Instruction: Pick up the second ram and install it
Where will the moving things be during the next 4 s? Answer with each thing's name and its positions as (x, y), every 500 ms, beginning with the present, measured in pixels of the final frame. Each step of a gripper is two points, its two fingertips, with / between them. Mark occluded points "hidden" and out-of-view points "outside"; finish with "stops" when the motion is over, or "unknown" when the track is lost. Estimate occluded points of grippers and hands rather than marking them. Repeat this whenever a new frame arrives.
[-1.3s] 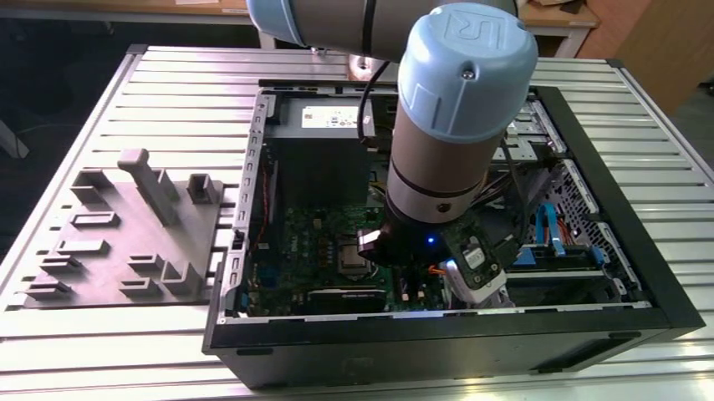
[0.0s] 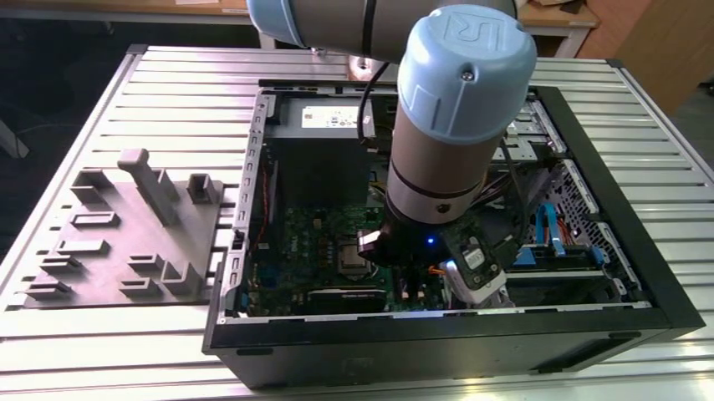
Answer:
gripper: (404, 272)/(404, 272) (406, 266)/(406, 266) (407, 265)/(407, 265) (406, 261)/(406, 261) (405, 253)/(405, 253) (403, 243)/(403, 243) stops

